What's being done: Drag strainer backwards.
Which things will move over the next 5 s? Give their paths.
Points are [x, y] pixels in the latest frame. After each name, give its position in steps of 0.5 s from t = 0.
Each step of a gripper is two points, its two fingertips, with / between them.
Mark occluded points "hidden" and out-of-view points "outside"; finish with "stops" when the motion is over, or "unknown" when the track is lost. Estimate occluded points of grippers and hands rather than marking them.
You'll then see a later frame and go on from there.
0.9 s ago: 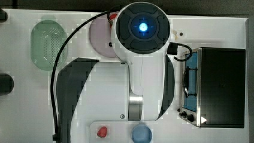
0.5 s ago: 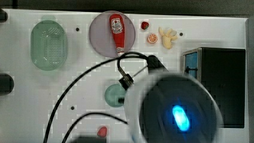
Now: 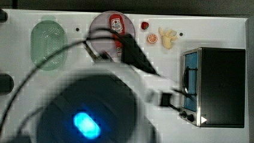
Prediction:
green oval strainer: [49, 45] [49, 45] [49, 45] [49, 45] [47, 49] [45, 52] [46, 58] [49, 65] [51, 73] [50, 83] [50, 91]
gripper: [129, 92]/[110, 64] [63, 77]/[51, 57] [40, 74]/[32, 55] [43, 59]/[41, 41] [58, 64]/[59, 48] [53, 69]/[54, 54] [53, 76]/[53, 61] [52, 83]/[52, 68] [51, 95]/[52, 79] [48, 106]/[48, 90] [45, 114]/[45, 97]

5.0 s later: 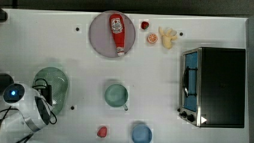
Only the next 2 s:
green oval strainer: [50, 92] [48, 100] [47, 104] [46, 104] hidden
gripper: [46, 115]/[46, 98] [47, 123]/[48, 106] [42, 127]/[42, 109] [39, 107]/[38, 88] [75, 70]/[72, 45]

